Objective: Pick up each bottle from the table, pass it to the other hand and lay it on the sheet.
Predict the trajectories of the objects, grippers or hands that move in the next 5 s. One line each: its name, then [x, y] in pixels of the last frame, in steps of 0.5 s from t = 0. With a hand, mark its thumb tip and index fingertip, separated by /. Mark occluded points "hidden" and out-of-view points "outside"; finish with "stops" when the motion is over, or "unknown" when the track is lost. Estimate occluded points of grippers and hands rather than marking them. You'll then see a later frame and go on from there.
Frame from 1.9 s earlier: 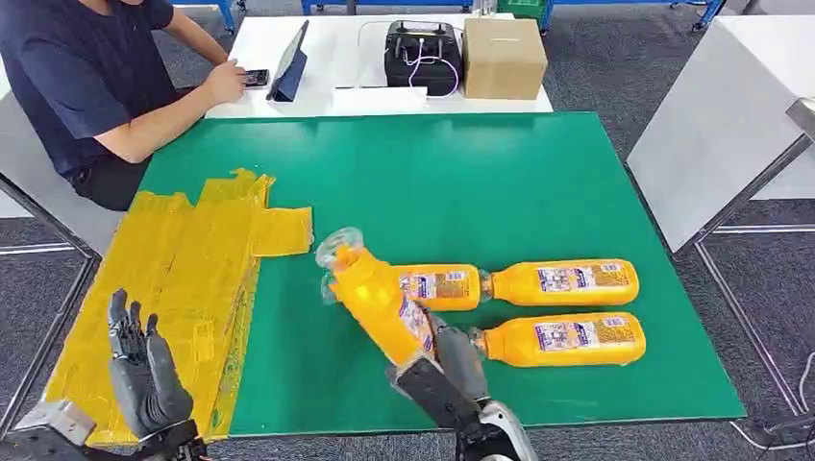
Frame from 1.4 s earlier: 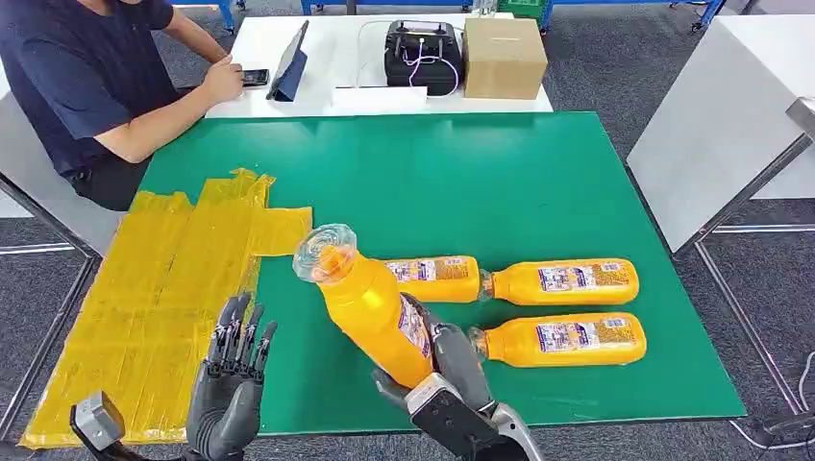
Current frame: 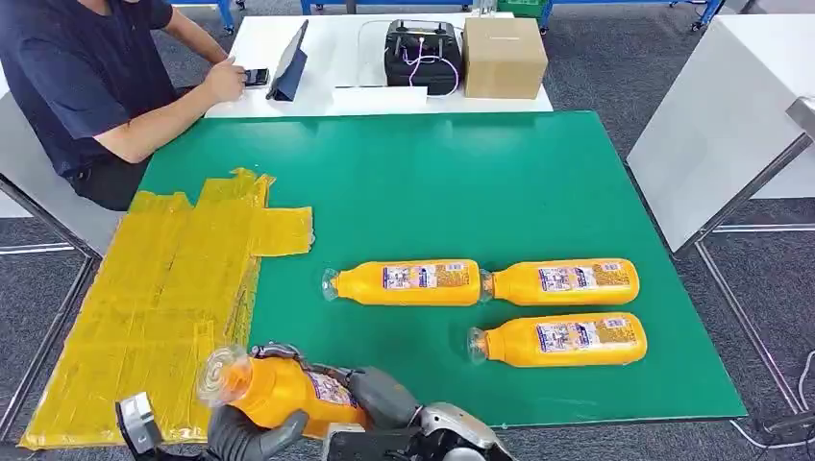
orange detergent bottle: [295, 394] [250, 336] [224, 311] [230, 306] [230, 302] stops
orange detergent bottle: [405, 283] [405, 283] [405, 283] [404, 282] [402, 284] [403, 292] [413, 300] [425, 292] [434, 273] [381, 288] [328, 303]
orange detergent bottle: [560, 281] [560, 281] [560, 281] [559, 280] [557, 279] [557, 280] [568, 279] [581, 278] [587, 276] stops
left robot hand: [303, 415]/[293, 350] [288, 349]/[261, 297] [270, 334]/[270, 275] [273, 337]/[284, 274] [255, 325]/[275, 256] [219, 281]/[251, 223] [212, 250]/[257, 195] [206, 254]/[248, 198] [194, 274]/[227, 218] [209, 306]/[232, 233] [225, 338]/[238, 249]
right robot hand: [334, 427]/[313, 367] [427, 354]/[402, 260] [448, 295]/[452, 233] [435, 292]/[429, 230] [415, 295]/[399, 239] [409, 309]/[386, 267] [415, 320]/[401, 274] [424, 314]/[421, 269] [430, 294]/[437, 256] [393, 317]/[390, 265] [355, 340]/[343, 274]

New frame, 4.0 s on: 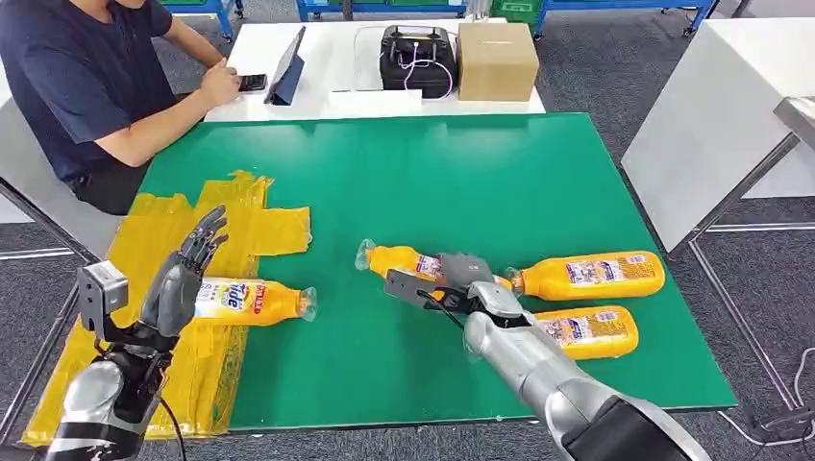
orange detergent bottle: [434, 273] [381, 288] [328, 303] [285, 315] [283, 318] [253, 334] [225, 349] [226, 352] [225, 354] stops
left robot hand: [194, 274]/[227, 218] [209, 306]/[232, 233] [225, 338]/[238, 249] [239, 365]/[242, 261] [241, 367]/[245, 262] [236, 371]/[244, 274] [232, 374]/[245, 291] [238, 375]/[253, 304] [246, 379]/[259, 314] [255, 383]/[265, 323] [263, 388]/[270, 332]
right robot hand: [430, 294]/[437, 256] [393, 317]/[390, 265] [355, 340]/[343, 274] [325, 358]/[305, 283] [324, 360]/[304, 289] [303, 373]/[279, 299] [282, 387]/[255, 307] [281, 391]/[255, 309] [320, 374]/[302, 284] [370, 352]/[360, 253] [420, 329]/[419, 222]
human hand on the right: outside outside outside outside outside outside outside [107, 10]/[125, 25] [121, 31]/[138, 44] [139, 56]/[155, 67] [157, 81]/[172, 91]

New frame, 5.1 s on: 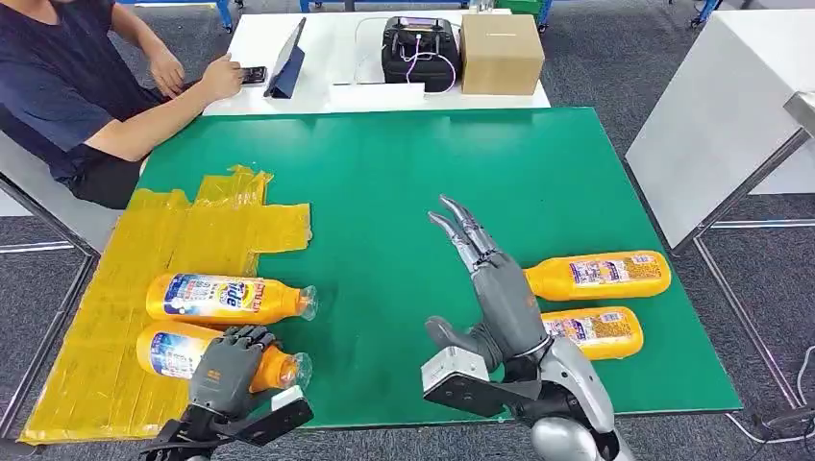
orange detergent bottle: [228, 298] [228, 298] [228, 298] [226, 299] [155, 294] [23, 250] [62, 116] [145, 101] [228, 87] [261, 81] [260, 79]
orange detergent bottle: [220, 357] [222, 354] [224, 352] [226, 354] [227, 355] [229, 354] [229, 354] [229, 354] [229, 354] [214, 300] [188, 211]
orange detergent bottle: [558, 335] [558, 335] [558, 335] [558, 335] [557, 335] [556, 335] [556, 335] [556, 335] [555, 335] [535, 320] [501, 295]
left robot hand: [265, 388]/[271, 334] [263, 381]/[268, 315] [261, 375]/[265, 297] [187, 351]/[194, 280] [135, 332]/[144, 268] [145, 326]/[155, 261] [155, 313]/[165, 251] [165, 306]/[177, 243] [174, 298]/[188, 236] [190, 305]/[201, 240] [210, 321]/[215, 253]
right robot hand: [430, 325]/[430, 215] [443, 332]/[443, 230] [456, 340]/[455, 245] [472, 387]/[483, 291] [506, 408]/[525, 319] [556, 376]/[575, 311] [561, 356]/[583, 302] [565, 357]/[577, 304] [569, 359]/[572, 305] [545, 351]/[553, 296] [502, 337]/[527, 281]
human hand on the left: [228, 56]/[243, 70] [229, 55]/[244, 69] [230, 55]/[246, 69] [210, 176]/[209, 191] [138, 263]/[132, 278] [34, 230]/[46, 248] [79, 150]/[111, 173] [126, 212]/[131, 242] [172, 274]/[151, 311] [187, 262]/[167, 298] [181, 201]/[181, 231]
human hand on the right: [160, 87]/[176, 96] outside outside outside [206, 84]/[213, 92] stops

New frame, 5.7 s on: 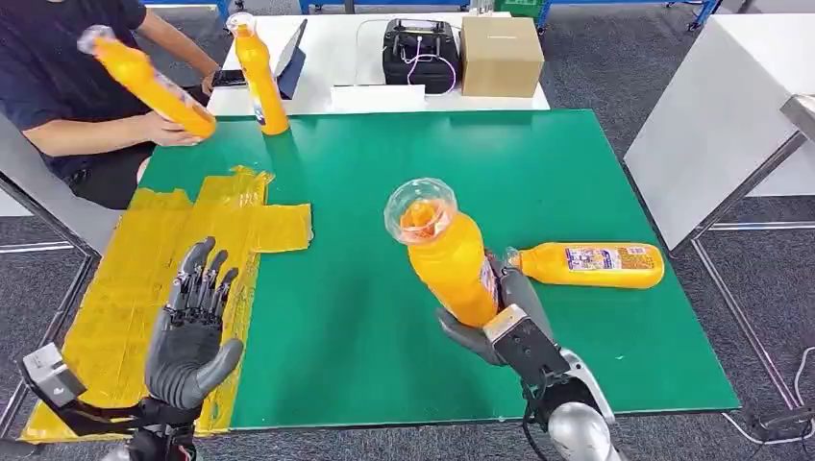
orange detergent bottle: [152, 85] [199, 83] [218, 82] stops
orange detergent bottle: [453, 260] [361, 274] [288, 316] [256, 357] [261, 363] [285, 362] [235, 336] [220, 315] [228, 309] [228, 306] [229, 300]
left robot hand: [238, 344]/[236, 270] [275, 357]/[265, 279] [285, 374]/[281, 284] [292, 391]/[294, 290] [302, 397]/[302, 315] [297, 401]/[303, 317] [261, 365]/[261, 301] [254, 337]/[252, 281] [259, 327]/[263, 263] [249, 310]/[234, 241] [204, 306]/[211, 239]
right robot hand: [442, 317]/[490, 259] [375, 334]/[397, 261] [334, 364]/[323, 287] [320, 386]/[291, 315] [323, 388]/[301, 319] [350, 399]/[317, 313] [486, 357]/[481, 272] [579, 307]/[589, 242] [603, 299]/[617, 246] [630, 310]/[660, 269] [637, 305]/[664, 269]
human hand on the left: [172, 115]/[200, 138] [185, 69]/[203, 85] [209, 59]/[223, 70] [229, 66]/[244, 77] stops

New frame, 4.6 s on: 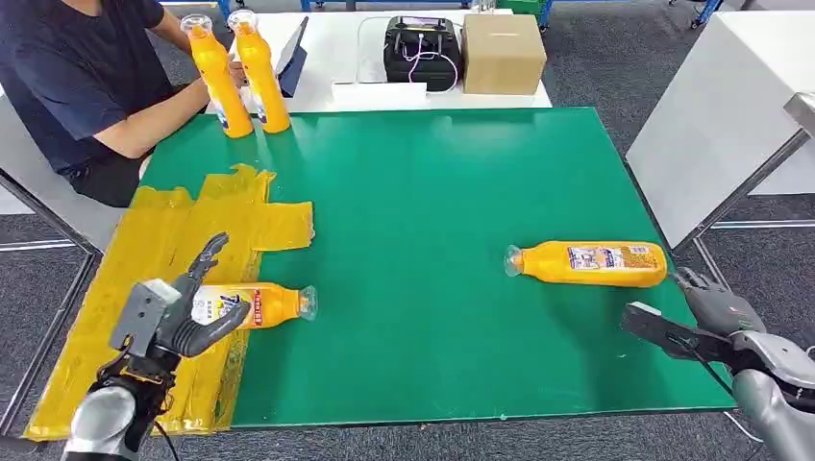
orange detergent bottle: [228, 306] [229, 298] [229, 297] [229, 295] [65, 265] [65, 169] [165, 98] [172, 92] stops
orange detergent bottle: [587, 264] [588, 264] [588, 264] [588, 264] [593, 275] [582, 282] [524, 272] [440, 272] [373, 309] [307, 347] [289, 362]
left robot hand: [247, 306]/[227, 237] [194, 306]/[208, 239] [211, 325]/[204, 243] [228, 344]/[200, 247] [248, 349]/[218, 249] [261, 352]/[230, 251] [255, 371]/[227, 278] [255, 396]/[235, 311] [286, 401]/[266, 308] [316, 406]/[297, 304] [334, 409]/[313, 316]
right robot hand: [637, 312]/[670, 274] [637, 303]/[662, 267] [626, 294]/[644, 254] [616, 285]/[625, 241] [622, 298]/[623, 258] [613, 307]/[609, 266] [540, 308]/[553, 267] [435, 324]/[471, 281] [384, 363]/[407, 308] [333, 402]/[344, 335] [315, 420]/[322, 347]
human hand on the left: [232, 62]/[246, 74] [232, 62]/[246, 74] [209, 159]/[209, 180] [186, 255]/[172, 285] [68, 241]/[62, 271] [82, 174]/[86, 202] [155, 103]/[174, 121] [149, 57]/[168, 70] [181, 61]/[198, 73] [214, 65]/[228, 75] [227, 66]/[241, 76]

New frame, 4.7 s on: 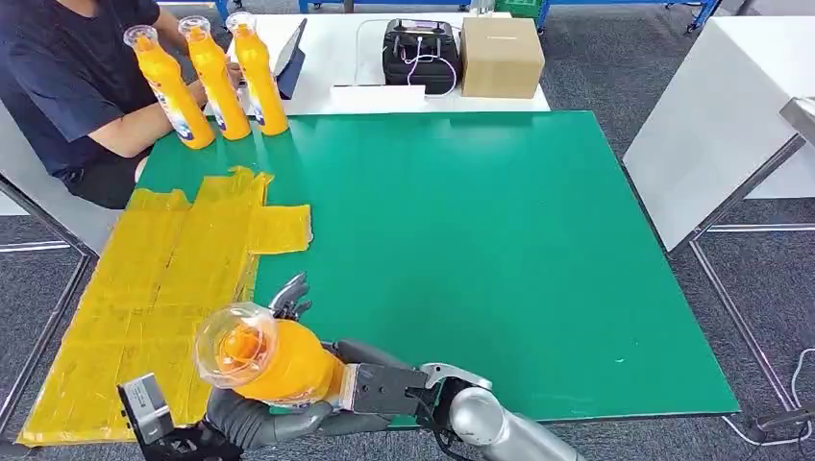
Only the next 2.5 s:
orange detergent bottle: [280, 362] [295, 362] [302, 364] [262, 335] [220, 327] [210, 321]
left robot hand: [329, 408]/[309, 303] [338, 411]/[315, 325] [346, 414]/[318, 340] [292, 369]/[282, 306] [247, 350]/[244, 294] [239, 346]/[236, 283]
right robot hand: [312, 418]/[318, 346] [318, 422]/[325, 347] [323, 428]/[330, 351] [369, 425]/[361, 322] [437, 409]/[396, 299] [468, 397]/[408, 292]

